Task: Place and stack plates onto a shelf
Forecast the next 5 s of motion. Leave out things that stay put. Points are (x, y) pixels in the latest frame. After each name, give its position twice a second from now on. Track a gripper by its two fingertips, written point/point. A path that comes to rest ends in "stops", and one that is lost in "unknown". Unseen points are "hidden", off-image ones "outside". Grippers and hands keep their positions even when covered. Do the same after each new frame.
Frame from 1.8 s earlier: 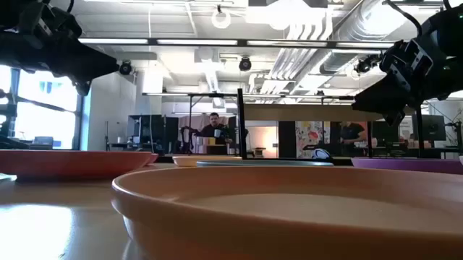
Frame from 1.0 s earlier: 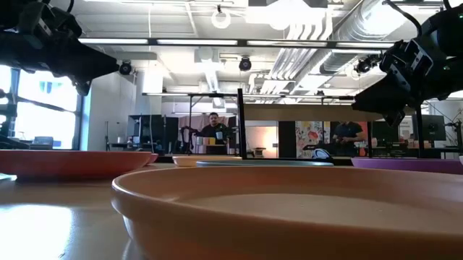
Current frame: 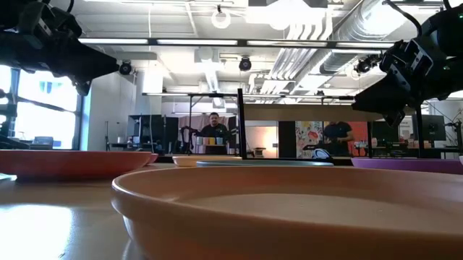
purple plate: (412, 167) (412, 167) (412, 167) (412, 167) (412, 167) (412, 167) (412, 167) (412, 167) (411, 165) (407, 126) (377, 74)
robot's left gripper: (119, 67)/(117, 63) (120, 68)/(118, 63) (121, 61)/(120, 55) (125, 45)/(124, 38) (133, 6)/outside (137, 24)/(138, 18) (135, 41)/(137, 36) stops
robot's right gripper: (354, 102)/(352, 107) (354, 102)/(352, 107) (354, 102)/(352, 107) (345, 46)/(343, 55) (353, 32)/(354, 41) (357, 85)/(364, 91) (373, 134)/(381, 137) (374, 162)/(381, 163) (385, 176)/(387, 176) (374, 118)/(375, 118) (356, 39)/(356, 39)

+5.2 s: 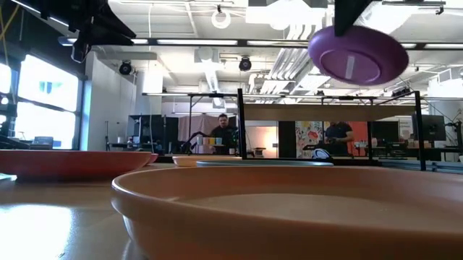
purple plate: (358, 56) (358, 71) (358, 86) (358, 98) stops
red plate: (62, 165) (62, 165) (62, 165) (62, 165) (62, 165) (62, 165) (62, 165) (62, 165) (62, 164) (57, 163) (52, 165)
robot's left gripper: (136, 44)/(138, 39) (138, 49)/(140, 44) (138, 49)/(140, 44) (138, 48)/(140, 43) (124, 48)/(124, 40) (76, 72)/(78, 61) (54, 118)/(57, 109) (59, 141)/(61, 134) (51, 150)/(52, 144) (35, 169)/(35, 164) (53, 143)/(52, 140)
robot's right gripper: (337, 41)/(337, 41) (344, 80)/(344, 80) (342, 97)/(342, 97) (341, 99)/(343, 99) (327, 86)/(330, 86) (317, 71)/(320, 73) (318, 75)/(321, 76) (317, 75)/(320, 76) (314, 74)/(318, 76) stops

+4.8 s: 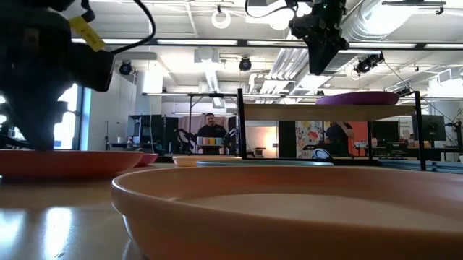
red plate: (52, 165) (52, 165) (52, 165) (52, 165) (55, 165) (59, 165) (62, 165) (61, 165) (60, 165) (74, 165) (126, 120)
robot's left gripper: (46, 154)/(46, 149) (75, 139)/(77, 139) (109, 139)/(109, 138) (133, 127)/(130, 126) (128, 141)/(124, 140) (127, 151)/(123, 152) (126, 155)/(122, 155) (125, 155)/(121, 156) (123, 160)/(121, 160) (122, 155)/(122, 155) (142, 102)/(142, 102)
robot's right gripper: (312, 74)/(316, 76) (312, 74)/(315, 76) (312, 74)/(315, 76) (311, 74)/(315, 76) (311, 74)/(315, 76) (311, 74)/(315, 76) (311, 74)/(315, 76) (311, 74)/(315, 76) (311, 74)/(315, 76) (309, 68)/(314, 71) (291, 39)/(295, 45)

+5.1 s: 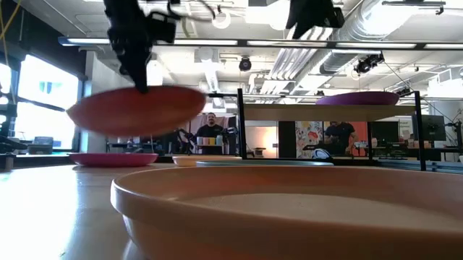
red plate: (136, 111) (176, 58) (187, 58) (203, 48) (208, 47) (208, 35) (244, 46) (281, 56) (313, 63) (336, 65) (352, 83)
robot's left gripper: (147, 90)/(147, 90) (170, 51)/(170, 51) (171, 52)/(171, 52) (182, 46)/(182, 46) (184, 45)/(184, 44) (197, 36)/(199, 32) (189, 12)/(191, 6) (185, 15)/(187, 10) (183, 26)/(185, 24) (176, 36)/(178, 34) (171, 39)/(173, 39)
robot's right gripper: (288, 31)/(293, 39) (260, 18)/(266, 27) (246, 27)/(252, 34) (246, 33)/(252, 39) (249, 37)/(250, 38) (252, 38)/(252, 38) (270, 43)/(270, 43) (314, 52)/(314, 52) (334, 61)/(334, 61) (369, 63)/(369, 63) (388, 82)/(388, 82)

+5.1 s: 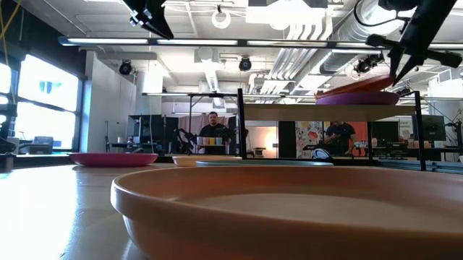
purple plate: (357, 99) (357, 99) (354, 99) (351, 99) stops
robot's right gripper: (390, 85)/(390, 85) (386, 87)/(386, 87) (384, 94)/(384, 94) (384, 95)/(384, 95) (383, 95)/(383, 95) (382, 95)/(383, 95) (382, 95)/(382, 95) (383, 95)/(383, 95) (383, 95)/(383, 95) (381, 94)/(386, 95) (381, 84)/(393, 88)

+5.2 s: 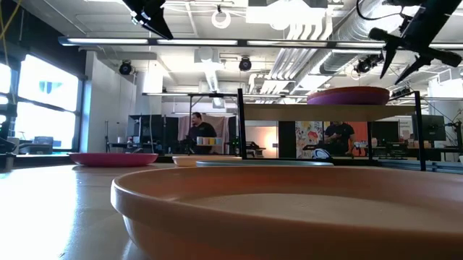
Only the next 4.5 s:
white plate: hidden hidden hidden hidden hidden hidden hidden (462, 166) (462, 158) (454, 135)
robot's left gripper: (171, 40)/(172, 40) (171, 40)/(172, 40) (172, 39)/(174, 39) (180, 41)/(183, 40) (186, 56)/(189, 53) (187, 34)/(189, 29) (183, 28)/(184, 22) stops
robot's right gripper: (380, 79)/(392, 83) (358, 49)/(365, 59) (355, 35)/(359, 48) (384, 19)/(385, 36) (431, 40)/(426, 59) outside/(453, 124) outside/(458, 167) outside outside outside

